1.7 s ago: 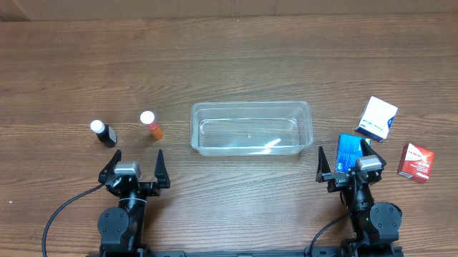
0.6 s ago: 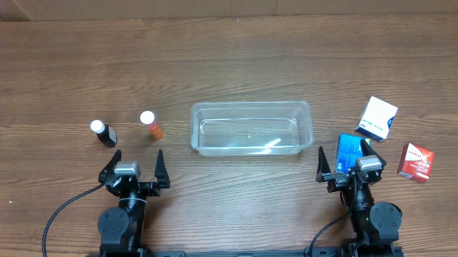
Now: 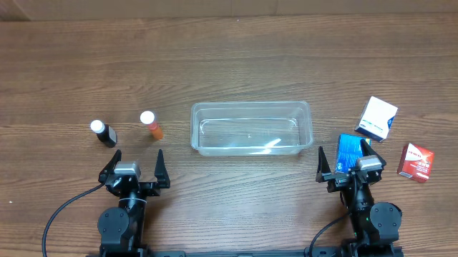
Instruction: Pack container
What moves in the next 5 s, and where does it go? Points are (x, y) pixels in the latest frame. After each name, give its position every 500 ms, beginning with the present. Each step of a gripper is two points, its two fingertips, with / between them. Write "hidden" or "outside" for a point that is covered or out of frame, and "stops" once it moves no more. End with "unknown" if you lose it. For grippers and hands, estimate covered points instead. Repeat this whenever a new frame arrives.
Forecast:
orange tube with white cap: (152, 126) (152, 126) (152, 126) (152, 126) (152, 126) (152, 126) (153, 123) (157, 107) (172, 106) (195, 116) (205, 121)
robot's left gripper: (121, 152)/(160, 152) (118, 155)/(156, 153) (97, 147)/(142, 139) (106, 114)/(149, 106) (132, 126)/(165, 119) (137, 129)/(165, 123) (146, 128)/(157, 126) (144, 125)/(153, 124) (191, 101)/(201, 101) (197, 114)/(207, 114) (201, 119)/(209, 120)
robot's right gripper: (321, 148)/(360, 141) (325, 145)/(362, 141) (334, 117)/(375, 119) (329, 124)/(369, 128) (329, 124)/(369, 128) (329, 125)/(369, 128) (329, 125)/(369, 129) (331, 125)/(371, 129) (333, 126)/(374, 130) stops

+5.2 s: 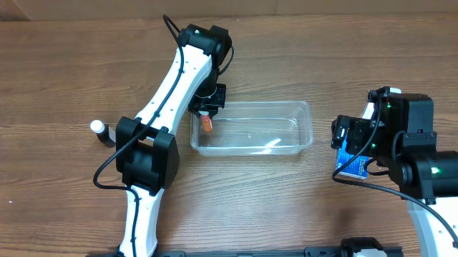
dark bottle with white cap: (104, 134) (104, 134) (104, 134) (104, 134) (104, 134) (104, 134) (106, 134) (110, 133) hidden hidden (201, 136)
robot's left gripper: (202, 117)/(210, 118) (194, 116)/(217, 118) (185, 102)/(214, 104) (50, 139)/(92, 111) (68, 146)/(103, 124) (91, 135)/(119, 124) (97, 131)/(110, 126) (100, 135)/(109, 132) (144, 108)/(156, 107) (188, 123)/(199, 123) (198, 133)/(207, 131)

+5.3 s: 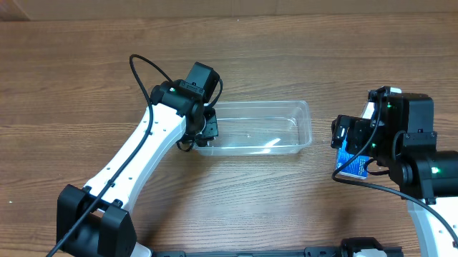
robot's left gripper: (196, 137)/(206, 136) (197, 140)/(206, 139) (193, 139)/(213, 137) (172, 115)/(212, 111) (83, 115)/(130, 103) (103, 117)/(146, 108) stops
robot's right gripper: (334, 125)/(375, 130) (334, 125)/(375, 130) (334, 125)/(375, 130) (334, 125)/(375, 130) (338, 131)/(374, 144) (335, 146)/(367, 160) (338, 149)/(370, 162) (427, 119)/(455, 149) (412, 144)/(439, 170) (405, 149)/(433, 172) (398, 156)/(423, 176)

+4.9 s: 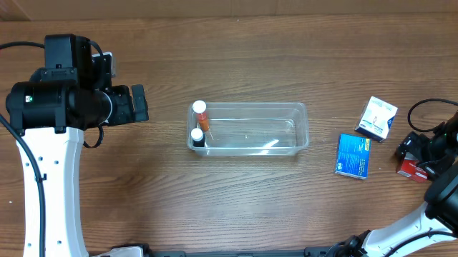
red box: (416, 162) (415, 163) (424, 145) (365, 121) (268, 113) (232, 129) (232, 133) (237, 135) stops
robot's right gripper: (398, 156)/(424, 177) (400, 156)/(422, 174) (412, 144)/(431, 160) (352, 102)/(376, 109) (247, 116)/(270, 116) (222, 127)/(244, 128) (218, 131)/(245, 132) (252, 129)/(257, 129) (256, 136)/(260, 137) (257, 137)/(260, 137) (253, 139)/(256, 139)

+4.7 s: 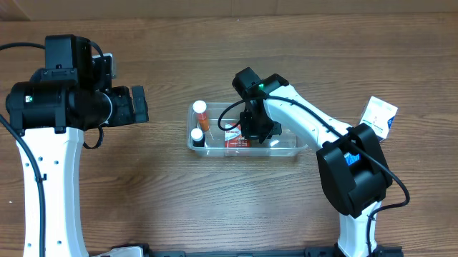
white box: (376, 119) (376, 119) (376, 119) (376, 119) (376, 119) (376, 119) (376, 119) (375, 119) (387, 98) (338, 104) (273, 122)
robot's right gripper: (255, 138)/(258, 138) (249, 141)/(252, 140) (248, 130)/(253, 128) (353, 84)/(390, 107) (372, 106)/(403, 127) (362, 113)/(393, 128) (360, 115)/(389, 129) (362, 120)/(385, 130) (377, 104)/(396, 113) (325, 101)/(349, 106) (263, 135)/(284, 137)

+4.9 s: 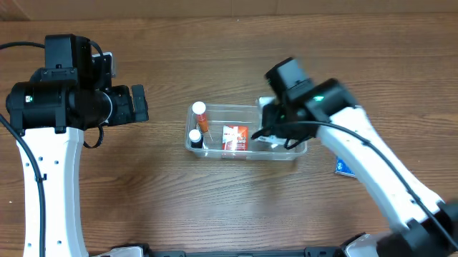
white box: (273, 121) (271, 127) (269, 133) (267, 133) (264, 133) stops
robot's right gripper: (266, 128)/(287, 130) (256, 138)/(283, 140) (270, 137)/(271, 137) (270, 142)/(270, 142) (267, 139)/(267, 139) (262, 136)/(262, 136) (256, 138)/(256, 138) (254, 140)/(254, 140) (263, 132)/(263, 132) (288, 134)/(288, 134) (283, 136)/(283, 136)

